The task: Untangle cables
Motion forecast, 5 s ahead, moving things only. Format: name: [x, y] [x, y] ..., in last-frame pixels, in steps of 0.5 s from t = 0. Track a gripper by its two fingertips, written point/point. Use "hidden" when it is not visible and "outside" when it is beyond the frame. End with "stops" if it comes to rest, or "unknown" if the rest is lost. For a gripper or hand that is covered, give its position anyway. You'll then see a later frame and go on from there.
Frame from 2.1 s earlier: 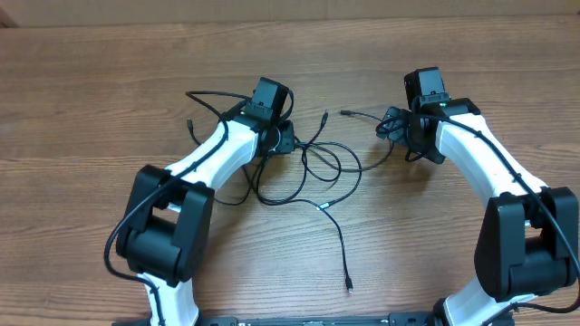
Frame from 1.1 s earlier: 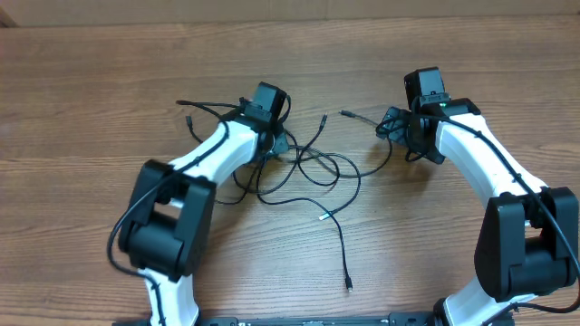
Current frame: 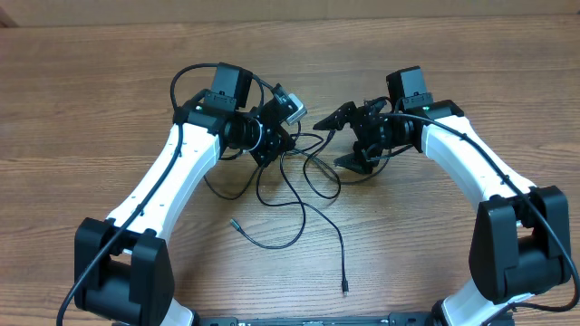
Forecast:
short black cable: [260, 161] [267, 161] [283, 156] [296, 134] [304, 120] [304, 120] [304, 119] [304, 119] [303, 119] [295, 123] [276, 128]
black cable with silver plug: [304, 198] [304, 199] [306, 201] [310, 195] [312, 191] [312, 190] [312, 189] [312, 188] [311, 188] [303, 188] [290, 187]
long black cable: [315, 182] [317, 184] [319, 183] [335, 176] [345, 175] [345, 181] [346, 187] [346, 189] [345, 188] [339, 177] [327, 156]
robot's left gripper: [292, 145]/[292, 145] [308, 159]/[308, 159] [311, 172]/[311, 172] [301, 146]/[301, 146] [220, 71]/[229, 71] [252, 137]/[275, 134] [240, 141]/[270, 138] [232, 140]/[272, 136] [232, 140]/[272, 136] [235, 138]/[270, 132] [251, 135]/[281, 133]
robot's right gripper: [319, 139]/[338, 166] [331, 150]/[331, 150] [343, 115]/[343, 115] [403, 174]/[403, 174] [394, 183]/[407, 197] [376, 136]/[411, 149] [362, 112]/[402, 123] [340, 138]/[366, 140] [351, 161]/[362, 161] [305, 140]/[305, 140] [293, 71]/[293, 71]

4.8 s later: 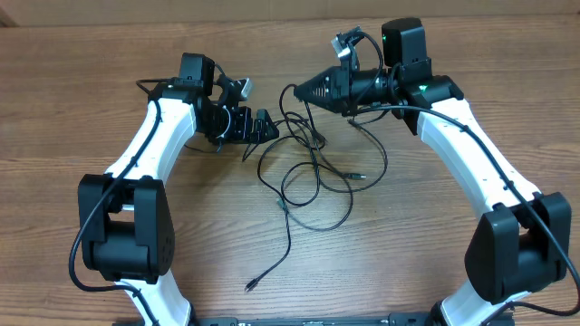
short black cable: [284, 129] [265, 125] [260, 129] [248, 134] [232, 135] [223, 136] [223, 136] [223, 136] [223, 136] [223, 136] [216, 143]
black cable with silver plug: [292, 187] [286, 187] [283, 181] [278, 178] [262, 174] [253, 172] [253, 172] [253, 172] [253, 172] [253, 172] [246, 181]
long black cable: [332, 163] [319, 145] [319, 131] [333, 127] [329, 140] [328, 151] [330, 154] [324, 161] [321, 160] [318, 159] [317, 172]
robot's left gripper: [246, 136]/[277, 134] [244, 139]/[276, 133] [228, 147]/[263, 136] [203, 152]/[240, 138] [178, 158]/[211, 137] [183, 157]/[215, 136] [183, 157]/[215, 136] [183, 156]/[215, 135] [184, 156]/[216, 135] [185, 155]/[216, 134] [197, 144]/[226, 123]
robot's right gripper: [298, 95]/[298, 95] [266, 63]/[266, 63] [327, 21]/[327, 21] [388, 1]/[388, 1] [386, 27]/[386, 27] [390, 123]/[390, 123] [355, 150]/[359, 151] [305, 137]/[305, 137] [275, 129]/[287, 127] [276, 128]/[284, 127] [257, 176]/[259, 176]

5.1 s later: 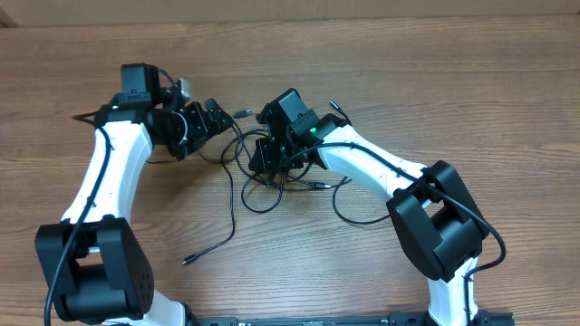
short black cable: [214, 145] [221, 146] [226, 137] [230, 120] [226, 100] [194, 108] [149, 120] [95, 149] [52, 172] [62, 149] [72, 125]
black cable with silver plug: [245, 183] [245, 184] [244, 178] [243, 169] [241, 164] stops
robot's left gripper: [206, 142]/[234, 122] [233, 153]/[250, 142] [243, 145]/[256, 137] [263, 131]/[263, 131] [232, 52]/[233, 52] outside [131, 24]/[131, 24] [20, 69]/[21, 69] outside outside [45, 51]/[47, 49]
robot's right gripper: [255, 178]/[258, 177] [252, 178]/[253, 178] [271, 166]/[280, 166] [302, 164]/[337, 172] [306, 157]/[346, 168] stops

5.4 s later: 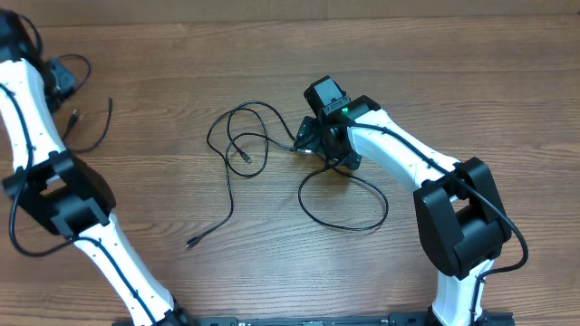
short black cable: [80, 107] [77, 105] [79, 103] [88, 107] [101, 119] [114, 131] [121, 137] [116, 135] stops
black cable with silver plug: [239, 163] [239, 163] [239, 163] [239, 163] [239, 163] [239, 163] [239, 163] [239, 163] [239, 157] [238, 130] [236, 102]
robot's left gripper: [59, 105]/[68, 98] [55, 136]/[79, 120] [59, 142]/[78, 129] [104, 127]/[108, 125] [132, 151]/[135, 149] [98, 155]/[132, 131] [152, 115]/[189, 97] [184, 121]/[222, 111] [220, 150]/[253, 149] [259, 154]/[259, 154] [240, 60]/[240, 60]
robot's right gripper: [308, 154]/[348, 164] [308, 153]/[347, 164] [306, 151]/[346, 162] [306, 151]/[346, 162] [307, 151]/[346, 162] [307, 152]/[346, 163] [362, 133]/[398, 152] [380, 127]/[415, 149] stops

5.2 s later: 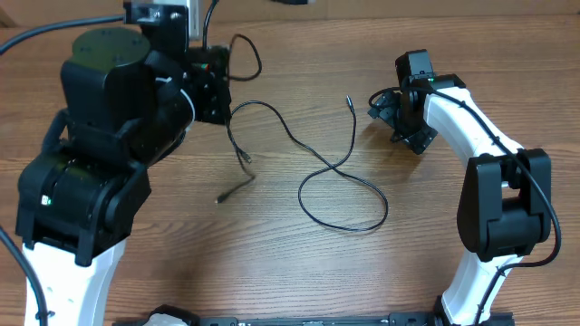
black cable with silver plug: [236, 91] [237, 148] [237, 188] [237, 188] [238, 188] [239, 187] [243, 186] [249, 183] [232, 141] [155, 110] [89, 117]
robot's left gripper: [223, 56]/[223, 56] [247, 154]/[247, 154] [235, 192]/[259, 191] [212, 205]/[256, 204] [230, 211]/[242, 210] [222, 203]/[263, 197] [233, 197]/[260, 191] [246, 194]/[247, 193] [257, 156]/[257, 156] [167, 126]/[167, 125] [102, 119]/[102, 119]

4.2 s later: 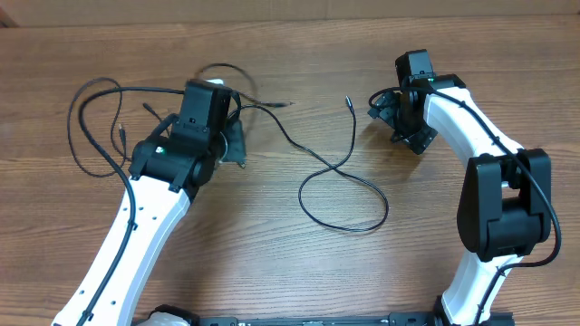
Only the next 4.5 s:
black cable with silver plug: [217, 113] [113, 109] [72, 122] [86, 154] [74, 163] stops
long black cable: [313, 166] [313, 166] [313, 166] [313, 166] [313, 166] [313, 166] [313, 166] [314, 167] [318, 171] [330, 177]
robot's left gripper: [222, 134]/[222, 134] [135, 120]/[135, 120] [92, 134]/[93, 134] [88, 152]/[88, 152] [72, 161]/[73, 159] [82, 161]/[98, 122] [140, 147]/[149, 131] [218, 162]/[243, 149] [239, 170]/[241, 169] [249, 193]/[255, 191]

